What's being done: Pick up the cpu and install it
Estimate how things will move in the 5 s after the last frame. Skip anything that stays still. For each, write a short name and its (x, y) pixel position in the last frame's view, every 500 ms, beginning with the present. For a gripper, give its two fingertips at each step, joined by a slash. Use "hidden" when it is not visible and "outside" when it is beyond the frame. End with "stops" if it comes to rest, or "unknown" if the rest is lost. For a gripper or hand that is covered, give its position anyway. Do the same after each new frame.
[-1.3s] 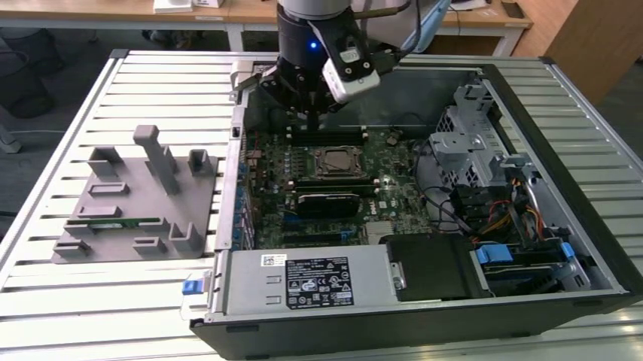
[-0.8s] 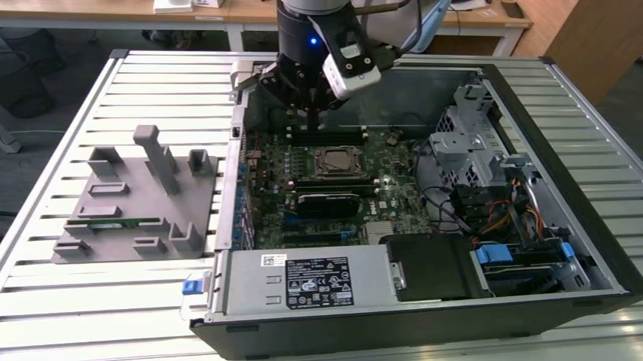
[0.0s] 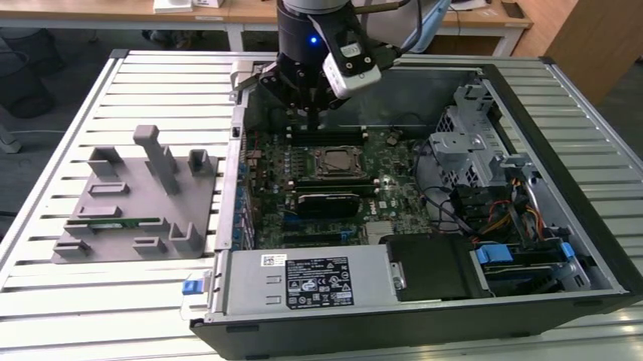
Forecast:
gripper: (313, 131)/(313, 131) (313, 131)/(313, 131) (317, 131)/(316, 131) (319, 132)/(318, 132) (320, 132)/(320, 132) (323, 135)/(323, 135) (328, 136)/(328, 136) (331, 137)/(331, 137) stops

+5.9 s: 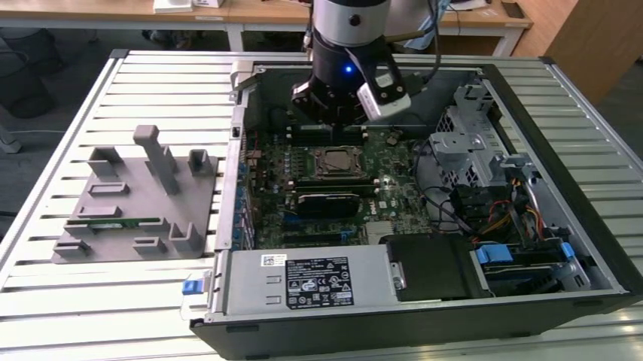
gripper: (336, 143)/(335, 143) (336, 143)/(335, 143) (335, 144)/(335, 144) (335, 147)/(334, 147) (337, 150)/(336, 150) (337, 154)/(336, 154) (336, 155)/(336, 155) (336, 158)/(335, 158) stops

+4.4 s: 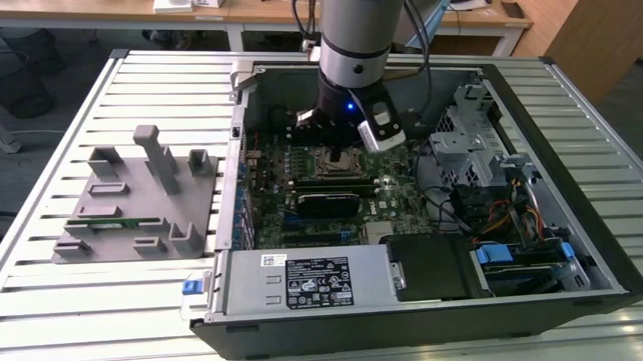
gripper: (334, 161)/(334, 161) (334, 162)/(334, 162) (334, 164)/(333, 164) (332, 165)/(331, 165) (331, 167)/(330, 167) (330, 170)/(329, 170) (329, 170)/(329, 170) (328, 171)/(328, 171) stops

